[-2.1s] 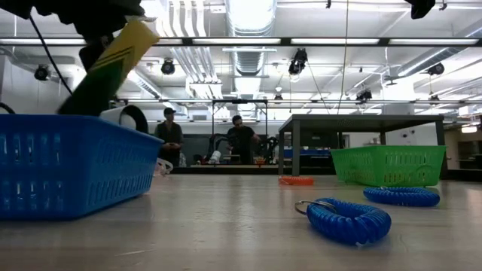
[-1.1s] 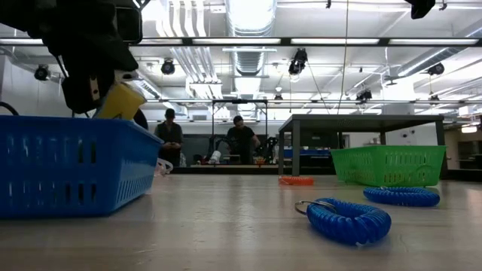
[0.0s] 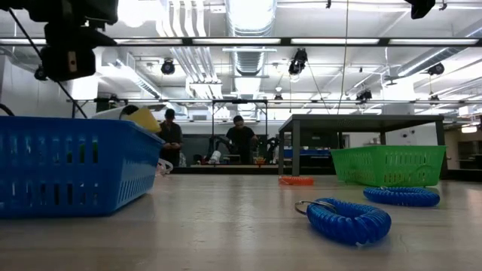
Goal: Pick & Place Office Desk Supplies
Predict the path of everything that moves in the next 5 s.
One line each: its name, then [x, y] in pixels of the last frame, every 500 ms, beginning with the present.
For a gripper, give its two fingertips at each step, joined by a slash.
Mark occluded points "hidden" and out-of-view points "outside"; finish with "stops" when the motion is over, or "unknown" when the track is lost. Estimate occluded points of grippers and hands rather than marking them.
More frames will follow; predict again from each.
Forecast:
yellow and green crayon box: [111, 141] [111, 141] [111, 141] [111, 141] [111, 141] [111, 141] [98, 129] [97, 131] [103, 139] stops
blue plastic basket: [72, 165] [72, 165] [72, 165] [72, 165] [72, 165] [72, 165] [69, 149] [71, 155] [74, 165] stops
robot's left gripper: [115, 42]/[115, 18] [69, 16]/outside outside outside outside outside outside outside outside outside outside

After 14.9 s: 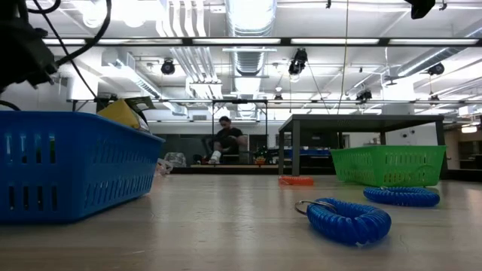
yellow and green crayon box: hidden hidden hidden [3, 9] [7, 14] [16, 23] [27, 42] [33, 92] [39, 103] stops
blue plastic basket: [74, 165] [74, 165] [74, 165] [74, 165] [74, 165] [74, 165] [72, 165] [65, 164] [59, 166] stops
robot's left gripper: outside outside outside outside outside outside outside [60, 23]/[59, 22] [79, 22]/outside outside outside

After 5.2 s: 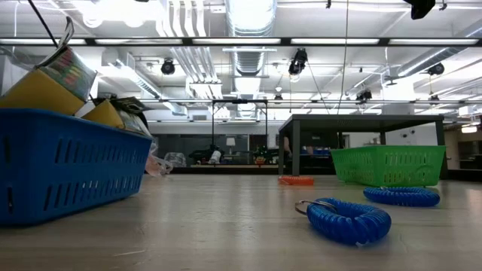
robot's left gripper: outside [190, 12]/outside [196, 60]/[200, 46] [187, 27]/[183, 10] outside [113, 75]/[124, 61] [87, 109]/[103, 103] [60, 131]/[78, 127] [63, 129]/[83, 123] [63, 130]/[84, 125] [65, 139]/[84, 135]

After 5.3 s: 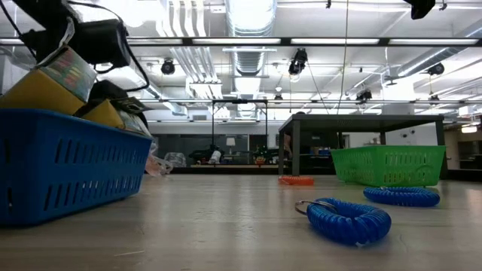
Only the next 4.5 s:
orange coil keychain: hidden hidden hidden hidden hidden hidden hidden [199, 70] [217, 27] [227, 12]
robot's left gripper: [58, 163]/[79, 158] [60, 167]/[79, 164] [57, 178]/[76, 174] [60, 185]/[78, 180] [63, 186]/[70, 184] [78, 176]/[80, 175] [132, 137]/[134, 136] [199, 58]/[199, 57] [212, 9]/[213, 8] [231, 0]/outside

